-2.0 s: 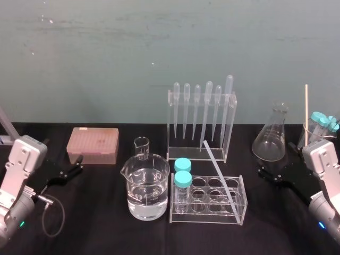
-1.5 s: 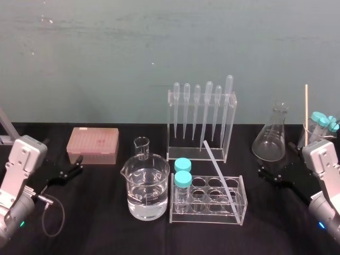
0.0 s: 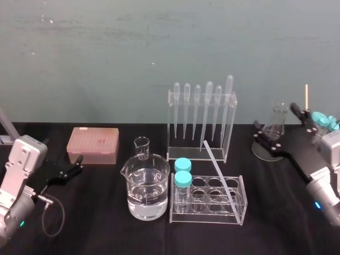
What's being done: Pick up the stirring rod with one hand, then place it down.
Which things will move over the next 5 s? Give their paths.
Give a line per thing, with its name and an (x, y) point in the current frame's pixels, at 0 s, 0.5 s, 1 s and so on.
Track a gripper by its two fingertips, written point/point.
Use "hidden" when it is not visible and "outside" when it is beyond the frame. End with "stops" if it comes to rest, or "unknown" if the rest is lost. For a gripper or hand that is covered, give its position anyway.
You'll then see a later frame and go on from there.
translucent white stirring rod: (222, 182) (222, 182) (222, 182) (222, 182) (222, 181) (225, 180) (227, 173) (235, 137) (248, 122) (253, 127) (252, 127)
robot's right gripper: (255, 120)/(289, 104) (205, 147)/(229, 127) (200, 159)/(222, 144) (200, 159)/(222, 144) (204, 156)/(218, 146) (210, 153)/(215, 150) (213, 152)/(214, 151) (223, 108)/(225, 107) (248, 91)/(251, 89) (249, 103)/(251, 101) (248, 102)/(251, 101)

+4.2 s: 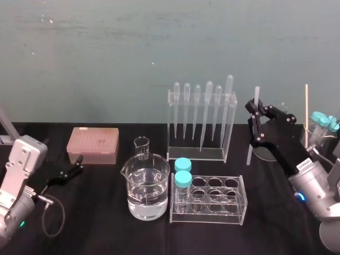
translucent white stirring rod: (253, 126) (252, 127) (252, 127) (252, 127) (252, 127) (252, 127) (252, 127) (252, 127) (252, 129) (250, 134) (239, 147)
robot's right gripper: (249, 101)/(252, 99) (248, 103)/(251, 101) (248, 102)/(251, 101) (248, 102)/(251, 101) (248, 102)/(251, 101) (248, 102)/(251, 101) (248, 102)/(251, 101) (248, 102)/(251, 101) (248, 102)/(251, 101) (245, 106)/(248, 105) (231, 121)/(233, 120)

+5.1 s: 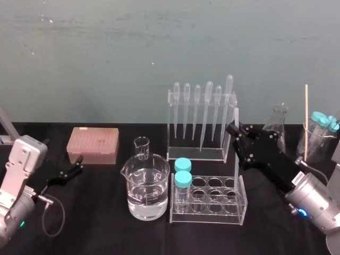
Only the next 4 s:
translucent white stirring rod: (236, 150) (231, 158) (228, 165) (225, 172) (224, 178) (223, 181) stops
robot's right gripper: (229, 124)/(231, 122) (223, 133)/(225, 131) (220, 137)/(222, 136) (211, 150)/(212, 149) (210, 151)/(212, 149) (205, 153)/(214, 144) (200, 157)/(219, 140) (233, 110)/(260, 98) (253, 146)/(281, 137)

